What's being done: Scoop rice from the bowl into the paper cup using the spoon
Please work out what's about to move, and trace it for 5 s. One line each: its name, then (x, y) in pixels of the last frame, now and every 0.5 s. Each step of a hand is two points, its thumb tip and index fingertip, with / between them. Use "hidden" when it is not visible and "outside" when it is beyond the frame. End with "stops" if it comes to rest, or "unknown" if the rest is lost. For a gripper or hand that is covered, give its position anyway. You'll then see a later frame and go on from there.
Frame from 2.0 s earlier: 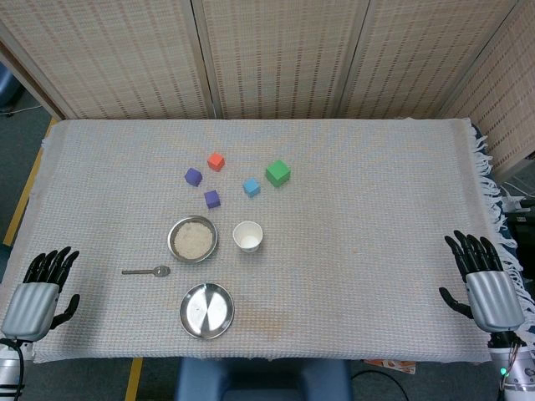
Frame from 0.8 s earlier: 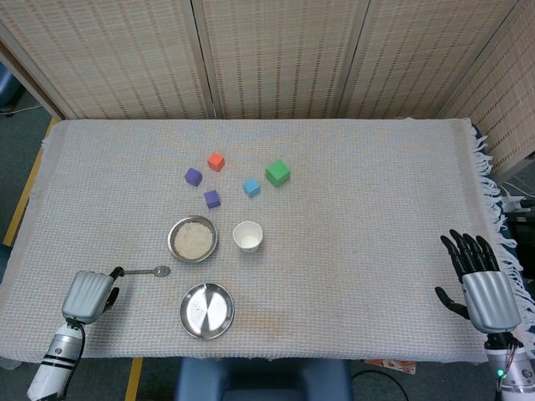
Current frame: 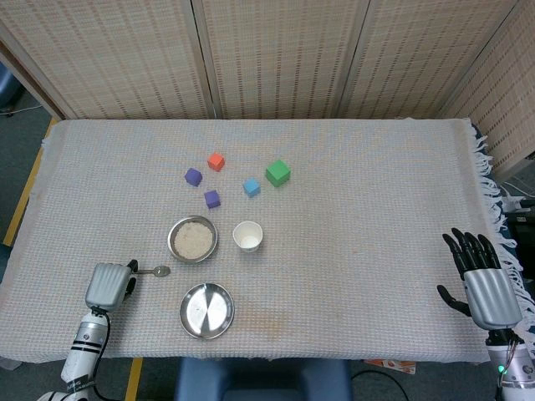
metal spoon: (148, 272) (148, 272) (148, 272) (148, 272) (149, 272) (149, 272) (151, 268) (161, 251) (172, 235) (173, 233) (172, 239)
left robot hand: (134, 279)/(135, 267) (136, 277)/(138, 265) (135, 274)/(137, 264) (135, 273)/(136, 265) (135, 273)/(135, 265) (135, 273)/(135, 264) (136, 269)/(137, 260) (146, 250)/(149, 239) (159, 232)/(162, 223) (164, 230)/(167, 221) (165, 235)/(167, 228)

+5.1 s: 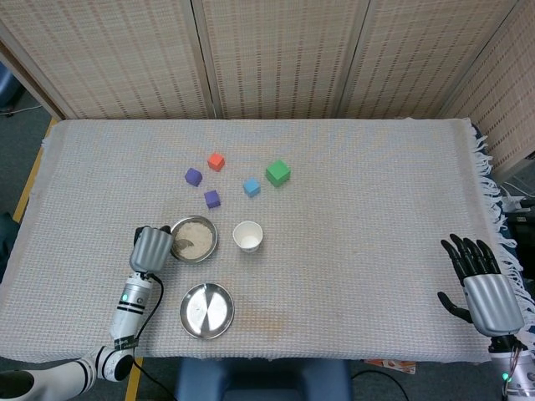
metal spoon: (171, 240) (175, 243) (175, 237) (184, 235) (212, 233) (224, 228) (228, 226) (227, 225) (226, 225) (228, 228) (231, 227)
left robot hand: (165, 236)/(167, 229) (167, 239)/(171, 231) (162, 235)/(164, 224) (169, 234)/(172, 222) (198, 232)/(201, 220) (210, 226)/(214, 215) (216, 222)/(220, 211) (217, 221)/(221, 212) (219, 221)/(222, 213) (223, 225)/(225, 218) (227, 223)/(227, 217)
right robot hand: (440, 293)/(442, 241) (441, 293)/(443, 240) (441, 292)/(444, 240) (441, 292)/(442, 240) (441, 291)/(443, 239) (444, 290)/(447, 237) (446, 291)/(450, 237) stops

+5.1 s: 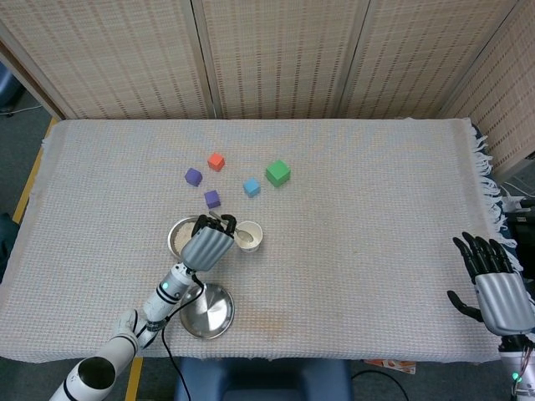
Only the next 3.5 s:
metal spoon: (232, 226) (232, 226) (231, 221) (222, 219) (201, 253) (190, 285) (190, 295) (191, 297)
left robot hand: (227, 223)/(227, 216) (230, 223)/(230, 216) (228, 218)/(229, 211) (213, 214)/(215, 206) (189, 247)/(194, 238) (181, 279)/(186, 268) (182, 289)/(189, 277) (167, 290)/(176, 264)
right robot hand: (449, 292)/(454, 238) (450, 292)/(455, 238) (450, 292)/(455, 238) (448, 294)/(452, 240) (444, 298)/(446, 244) (439, 303)/(441, 249) (438, 305)/(440, 251) (442, 304)/(446, 251)

